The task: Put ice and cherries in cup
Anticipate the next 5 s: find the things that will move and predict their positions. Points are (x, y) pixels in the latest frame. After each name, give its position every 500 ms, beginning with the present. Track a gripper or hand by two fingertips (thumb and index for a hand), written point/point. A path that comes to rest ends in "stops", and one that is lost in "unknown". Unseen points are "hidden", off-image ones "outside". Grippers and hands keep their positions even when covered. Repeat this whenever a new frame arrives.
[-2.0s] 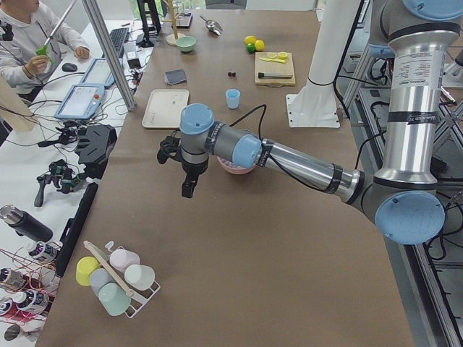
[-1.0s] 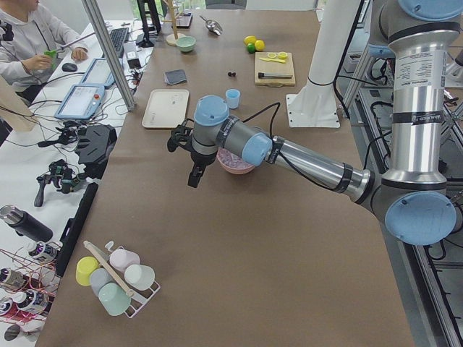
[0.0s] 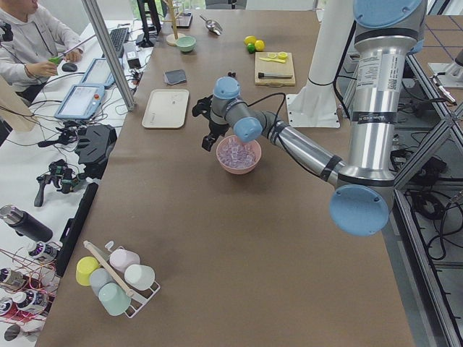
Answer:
hand on the left: (54, 63)/(58, 66) (62, 68)/(66, 73) (59, 68)/(62, 73) (56, 69)/(57, 73) (43, 54)/(42, 56) (26, 33)/(24, 32) (15, 19)/(12, 18) (21, 27)/(21, 27) (27, 35)/(30, 36) (36, 46)/(39, 48) (46, 62)/(48, 65)
hand on the right: (66, 55)/(69, 60) (65, 54)/(69, 59) (66, 54)/(70, 59) (67, 54)/(71, 59) (64, 55)/(67, 59) (59, 56)/(62, 61) (55, 57)/(58, 61) (55, 57)/(58, 61) (56, 57)/(58, 61) outside outside
robot's left gripper: (208, 151)/(222, 137) (219, 140)/(231, 131) (224, 144)/(234, 137) (227, 144)/(237, 137) (229, 144)/(238, 138) (229, 145)/(238, 139) (228, 147)/(237, 141) (228, 146)/(235, 141) (230, 145)/(233, 142) (229, 140)/(232, 138) (228, 129)/(232, 127)

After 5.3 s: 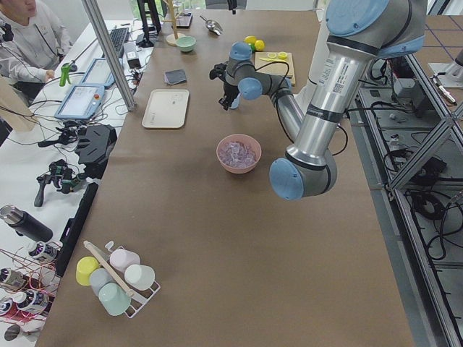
robot's left gripper: (226, 112)/(229, 109) (230, 93)/(232, 90) (236, 92)/(238, 90) (234, 94)/(240, 86) (225, 106)/(234, 95) (223, 127)/(231, 115) (223, 141)/(232, 130) (230, 146)/(238, 136) (232, 147)/(240, 138) (231, 149)/(239, 140) (232, 148)/(238, 142)

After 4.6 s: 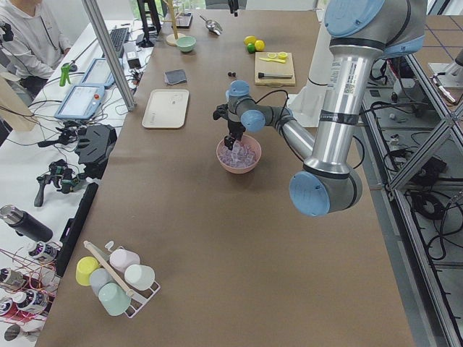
clear ice cube: (236, 147) (236, 146) (236, 140) (235, 126) (231, 98) hidden hidden hidden hidden hidden hidden
robot's left gripper: (231, 149)/(239, 141) (233, 147)/(237, 143) (233, 141)/(236, 139) (230, 123)/(232, 120) (229, 95)/(231, 92) (231, 85)/(232, 82) (228, 87)/(230, 83) (221, 98)/(228, 85) (221, 123)/(232, 112) (222, 140)/(233, 130) (224, 147)/(233, 138)

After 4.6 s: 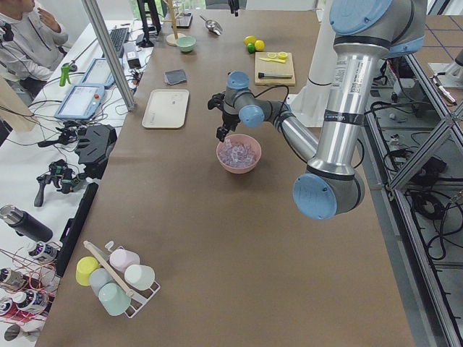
hand on the right: (40, 16)/(37, 8) (37, 14)/(34, 6) (35, 13)/(32, 4) (34, 13)/(32, 5) (45, 17)/(45, 10) (61, 21)/(64, 18) (75, 23)/(81, 22) (85, 20)/(90, 19) (83, 19)/(88, 18) (79, 18)/(84, 17) (72, 17)/(78, 15)
robot's left gripper: (222, 142)/(233, 132) (224, 147)/(234, 139) (227, 149)/(236, 141) (229, 148)/(235, 142) (233, 143)/(233, 143) (230, 145)/(233, 142) (227, 148)/(237, 137) (229, 147)/(238, 137) (229, 146)/(237, 138) (229, 147)/(236, 140) (226, 146)/(232, 140)

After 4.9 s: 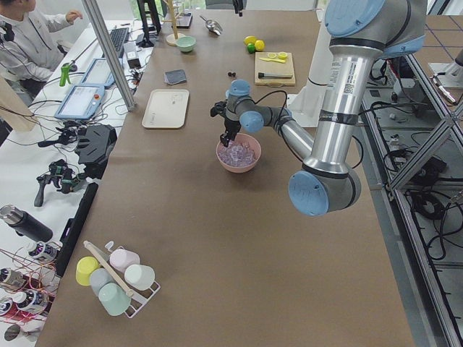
hand on the right: (75, 17)/(82, 17) (56, 13)/(57, 10) (39, 9)/(35, 4) (38, 9)/(33, 3) (37, 9)/(32, 3) (37, 9)/(32, 3) (36, 9)/(31, 3) (36, 9)/(31, 3) (35, 9)/(30, 3) (35, 9)/(30, 3) (40, 13)/(37, 10)
robot's left gripper: (226, 146)/(233, 140) (226, 143)/(229, 140) (223, 128)/(226, 125) (225, 101)/(227, 98) (230, 92)/(232, 89) (232, 93)/(233, 90) (226, 95)/(230, 86) (215, 110)/(222, 98) (212, 123)/(221, 112) (209, 132)/(219, 120) (208, 137)/(218, 125)
robot's right gripper: (242, 17)/(239, 14) (242, 17)/(239, 14) (242, 17)/(238, 14) (242, 17)/(238, 14) (240, 19)/(235, 16) (238, 30)/(233, 26) (235, 50)/(231, 45) (235, 65)/(232, 60) (237, 71)/(235, 66) (236, 72)/(235, 67) (234, 73)/(234, 69)

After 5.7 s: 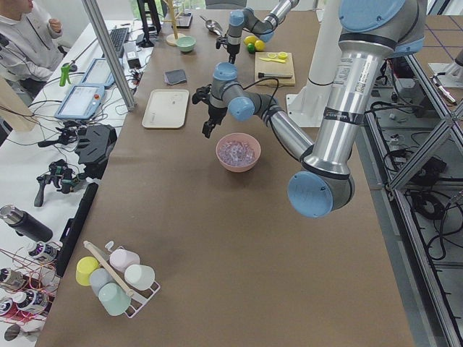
pair of dark cherries: hidden hidden (230, 79) (233, 82) (236, 88) (236, 89) hidden hidden hidden hidden hidden
hand on the right: (50, 22)/(52, 25) (64, 21)/(67, 23) (78, 20)/(82, 20) (85, 19)/(89, 18) (85, 18)/(89, 17) (85, 18)/(89, 17) (82, 18)/(87, 17) (76, 18)/(82, 17) (65, 28)/(70, 29) (51, 46)/(54, 50) (40, 60)/(41, 67)
robot's left gripper: (208, 137)/(218, 125) (208, 137)/(218, 126) (205, 154)/(217, 141) (204, 173)/(217, 159) (205, 172)/(218, 158) (205, 172)/(218, 158) (205, 173)/(217, 159) (205, 186)/(216, 170) (205, 220)/(213, 200) (214, 248)/(220, 223) (220, 255)/(226, 230)
robot's right gripper: (232, 72)/(233, 69) (232, 71)/(232, 71) (231, 73)/(231, 73) (233, 78)/(233, 78) (238, 84)/(238, 84) (238, 86)/(238, 86) (234, 87)/(234, 86) (227, 77)/(228, 72) (219, 42)/(217, 35) (227, 16)/(223, 9) (234, 12)/(229, 6)

